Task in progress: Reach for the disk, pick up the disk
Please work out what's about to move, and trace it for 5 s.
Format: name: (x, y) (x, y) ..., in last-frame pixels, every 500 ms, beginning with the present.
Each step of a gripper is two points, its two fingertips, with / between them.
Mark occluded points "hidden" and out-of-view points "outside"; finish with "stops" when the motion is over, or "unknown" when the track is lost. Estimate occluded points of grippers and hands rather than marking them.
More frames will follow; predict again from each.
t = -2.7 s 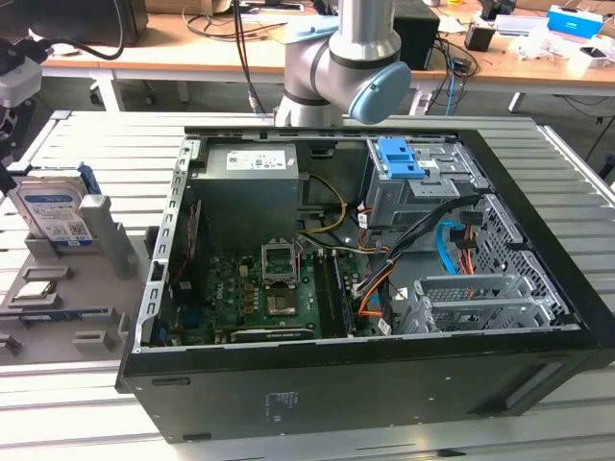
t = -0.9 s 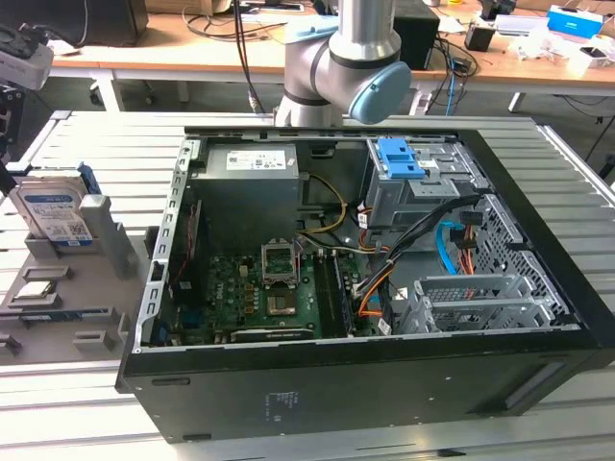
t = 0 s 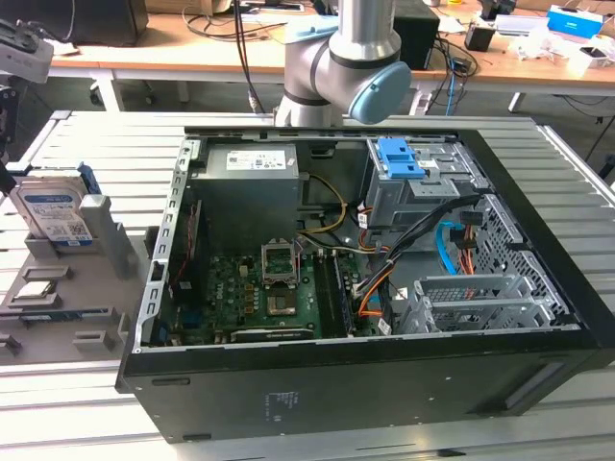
black two-finger gripper: (0, 198)/(10, 191) (0, 198)/(9, 191) (0, 199)/(9, 191) (0, 199)/(9, 190) (0, 200)/(10, 189) (0, 200)/(12, 186) (0, 200)/(14, 183) (0, 200)/(17, 180) (0, 200)/(19, 177) (4, 195)/(22, 172) (7, 191)/(26, 168)

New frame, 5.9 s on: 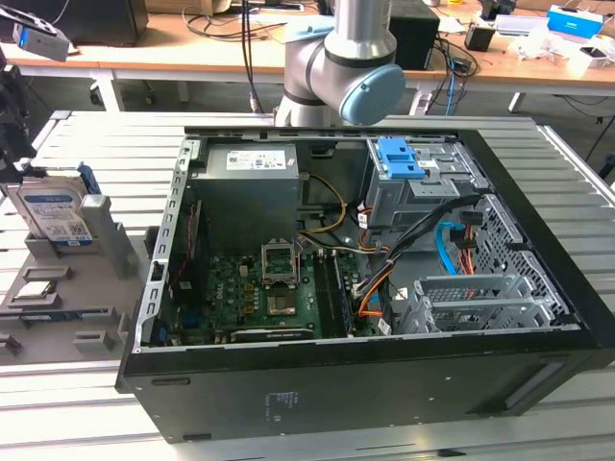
black two-finger gripper: (13, 183)/(32, 159) (18, 189)/(35, 168) (22, 194)/(38, 174) (24, 196)/(39, 175) (25, 199)/(40, 178) (27, 203)/(41, 181) (29, 206)/(42, 184) (30, 208)/(43, 186) (32, 206)/(41, 190) stops

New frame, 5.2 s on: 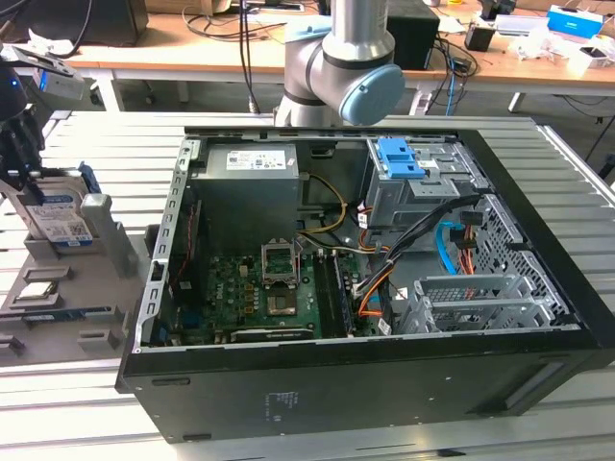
hard disk in blue caddy: (59, 211) (57, 208) (56, 204) (54, 201) (52, 197) (50, 193) (47, 189) (45, 184) (42, 180) (40, 175) (37, 169)
black two-finger gripper: (34, 205)/(39, 193) (32, 201)/(37, 190) (30, 197)/(35, 186) (28, 194)/(33, 182) (25, 190)/(31, 179) (23, 186)/(29, 175) (20, 181)/(25, 169) (16, 176)/(22, 164) (12, 171)/(18, 159) (9, 166)/(15, 154) (6, 160)/(12, 149)

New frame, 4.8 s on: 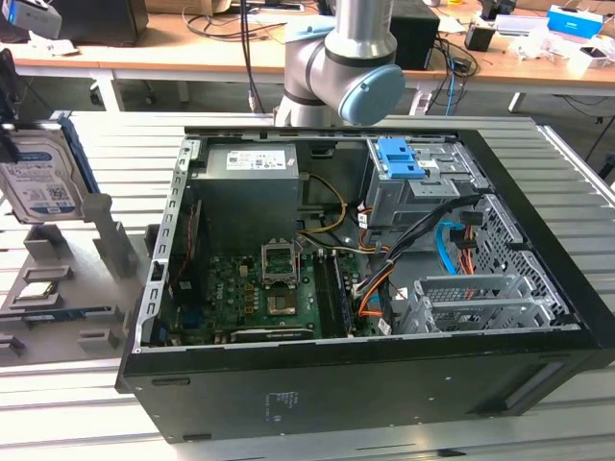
hard disk in blue caddy: (37, 171) (35, 167) (33, 163) (31, 159) (29, 154) (26, 149) (22, 142) (18, 135) (15, 128) (11, 121) (8, 114)
black two-finger gripper: (7, 162)/(12, 151) (4, 158)/(10, 146) (2, 153)/(8, 141) (1, 149)/(5, 137) (0, 144)/(3, 132) (0, 138)/(0, 127) outside outside outside outside outside

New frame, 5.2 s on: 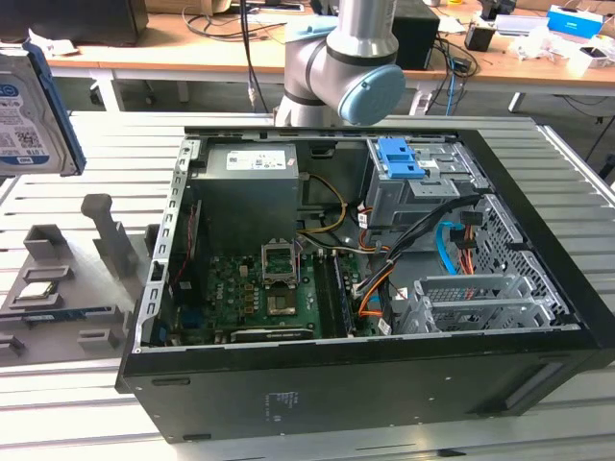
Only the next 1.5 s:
hard disk in blue caddy: (7, 111) (4, 104) (2, 97) (0, 87)

